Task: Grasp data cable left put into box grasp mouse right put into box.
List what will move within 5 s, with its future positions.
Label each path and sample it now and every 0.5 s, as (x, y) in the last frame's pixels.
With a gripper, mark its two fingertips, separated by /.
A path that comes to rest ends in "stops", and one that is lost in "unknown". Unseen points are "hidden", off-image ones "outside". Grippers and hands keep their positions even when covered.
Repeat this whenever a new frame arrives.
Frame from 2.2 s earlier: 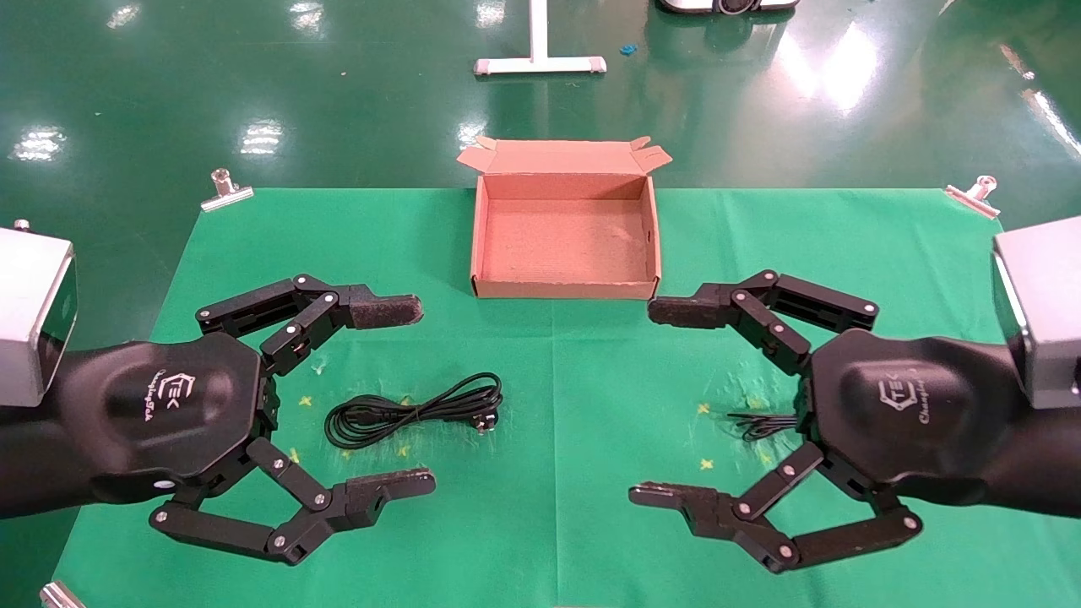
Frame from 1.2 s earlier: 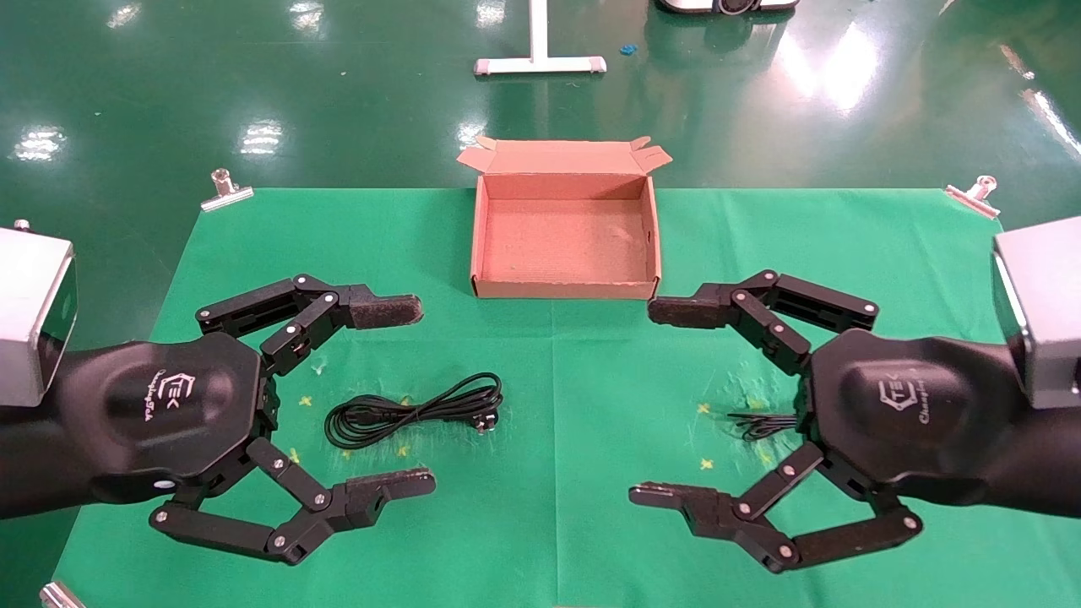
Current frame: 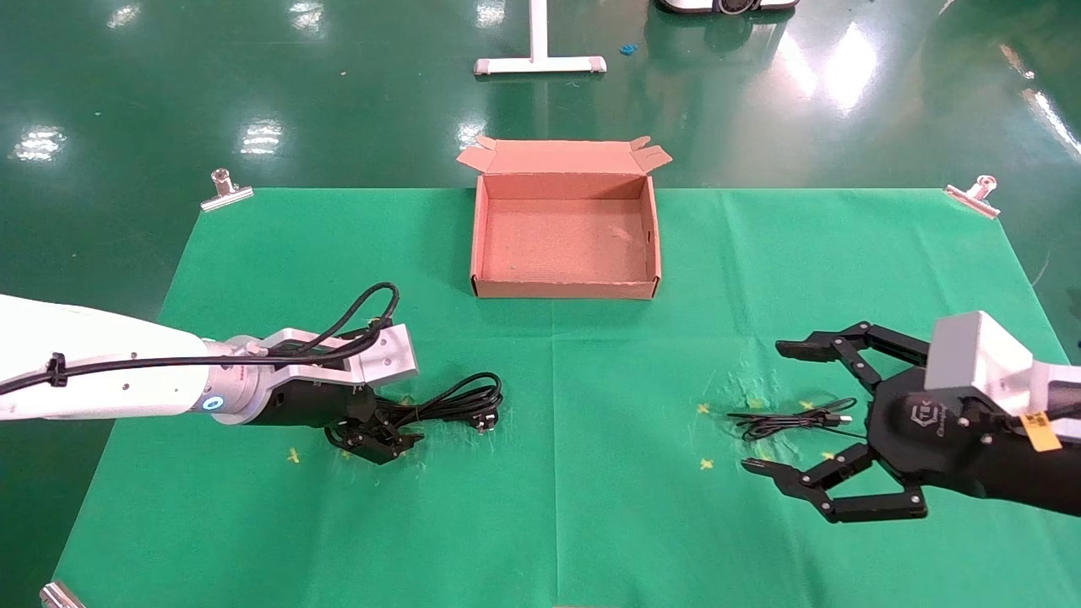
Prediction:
coiled black power cable: (414, 410) (414, 410) (414, 410) (414, 410) (414, 410) (414, 410) (414, 406) (415, 401) (419, 396) (496, 292) (554, 218)
robot's left gripper: (415, 433)/(404, 369) (418, 434)/(406, 369) (418, 434)/(406, 369) (418, 434)/(406, 369) (418, 434)/(406, 369) (418, 432)/(407, 371) (420, 424)/(412, 379) (421, 411)/(417, 392) (423, 403)/(422, 394) (485, 298)/(484, 288) (547, 233)/(546, 224)
robot's right gripper: (763, 454)/(787, 367) (767, 428)/(789, 356) (760, 426)/(785, 365) (770, 428)/(799, 367) (784, 434)/(815, 375) (784, 427)/(815, 371) (783, 420)/(806, 378) (787, 407)/(796, 390) (790, 396)/(793, 392) (824, 312)/(826, 309) (916, 278)/(918, 274)

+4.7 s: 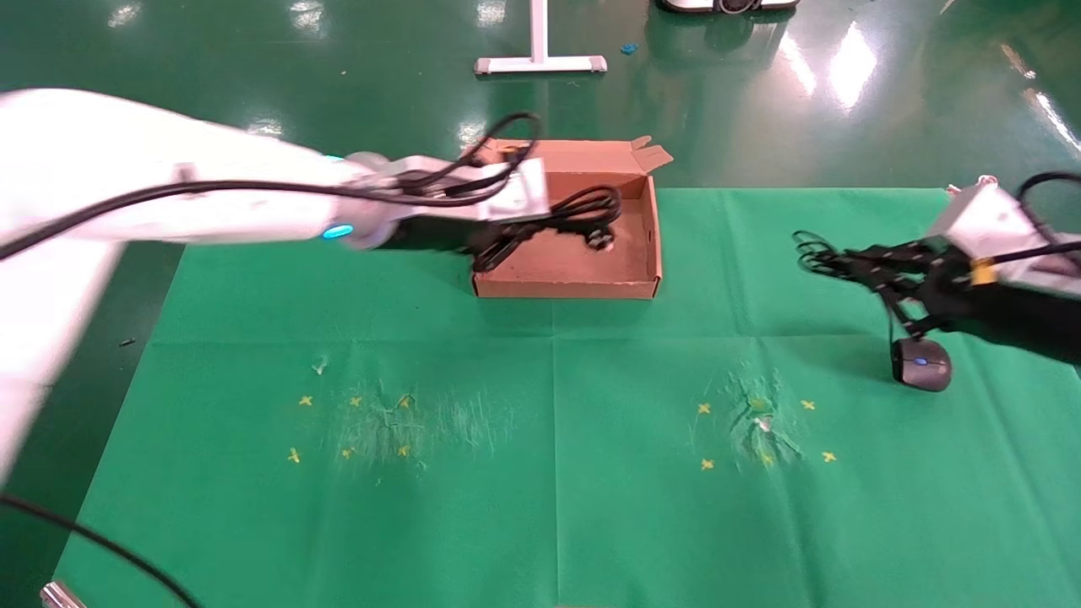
black wired mouse: (921, 363) (948, 378) (880, 323) (655, 234) (496, 268) (542, 249) (561, 260) stops
robot's left gripper: (523, 248)/(522, 239) (548, 229)/(547, 220) (512, 212)/(509, 195) (405, 181)/(392, 141) (403, 192)/(382, 131) (403, 195)/(379, 129) (402, 196)/(378, 129) (402, 196)/(378, 130) (402, 196)/(378, 130) (403, 198)/(379, 131) (433, 241)/(406, 178)
robot's right gripper: (860, 284)/(863, 281) (930, 274)/(933, 271) (875, 197)/(878, 193) (652, 128)/(654, 124) (505, 119)/(507, 115) (511, 137)/(513, 133) (561, 171)/(563, 168) (555, 178)/(562, 164) (563, 218)/(585, 180) (578, 268)/(613, 204) (605, 333)/(638, 245)

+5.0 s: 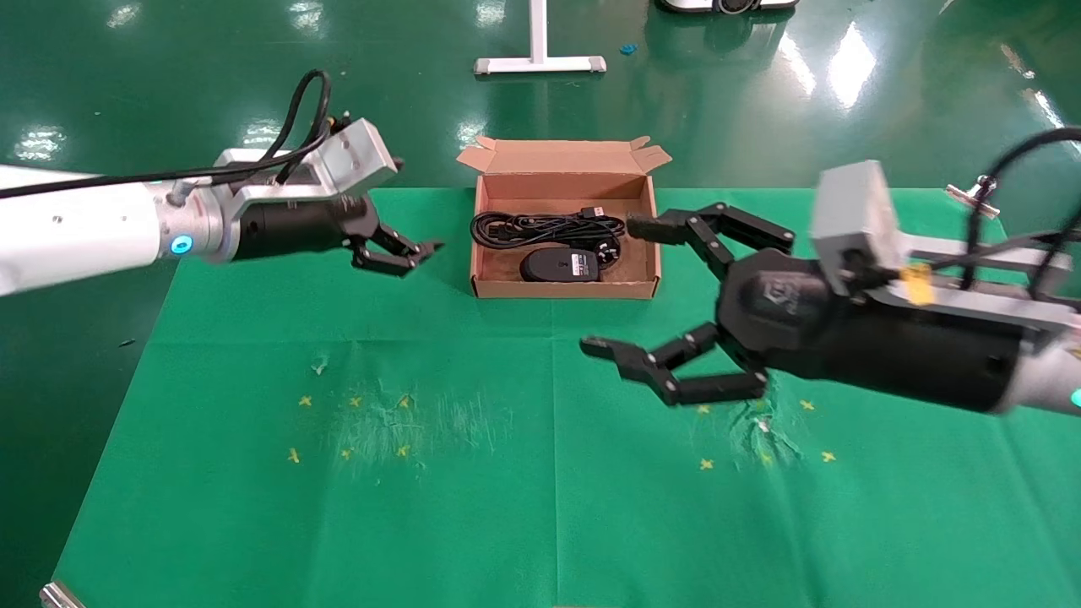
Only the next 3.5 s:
robot's left gripper: (433, 241)/(406, 178) (463, 290)/(433, 224) (469, 335)/(440, 257) (438, 418)/(421, 303) (404, 491)/(400, 343) (411, 476)/(404, 335) stops
robot's right gripper: (605, 333)/(638, 245) (649, 442)/(665, 316) (661, 472)/(672, 335) stops

